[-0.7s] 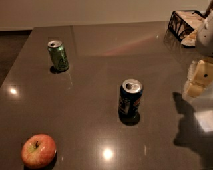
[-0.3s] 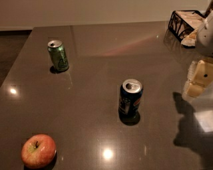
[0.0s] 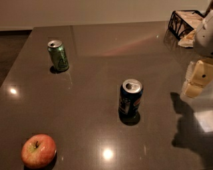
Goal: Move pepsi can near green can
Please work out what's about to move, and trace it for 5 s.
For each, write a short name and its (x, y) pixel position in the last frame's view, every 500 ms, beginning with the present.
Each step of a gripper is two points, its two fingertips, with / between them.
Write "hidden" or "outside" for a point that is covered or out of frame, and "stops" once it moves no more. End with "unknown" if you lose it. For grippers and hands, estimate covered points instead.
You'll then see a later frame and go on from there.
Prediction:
blue pepsi can: (130, 99) (130, 99) (130, 99) (130, 99) (130, 99) (129, 95) (123, 86) (106, 75) (92, 67) (82, 63) (78, 64)
robot gripper: (184, 99)/(179, 44) (169, 105)/(164, 49) (154, 113)/(148, 57) (141, 120)/(134, 64) (133, 114)/(127, 75) (126, 102)/(123, 80) (120, 92)/(117, 70) (102, 80)/(102, 59) (86, 71)/(88, 52) (75, 67)/(78, 49) (70, 67)/(74, 50)

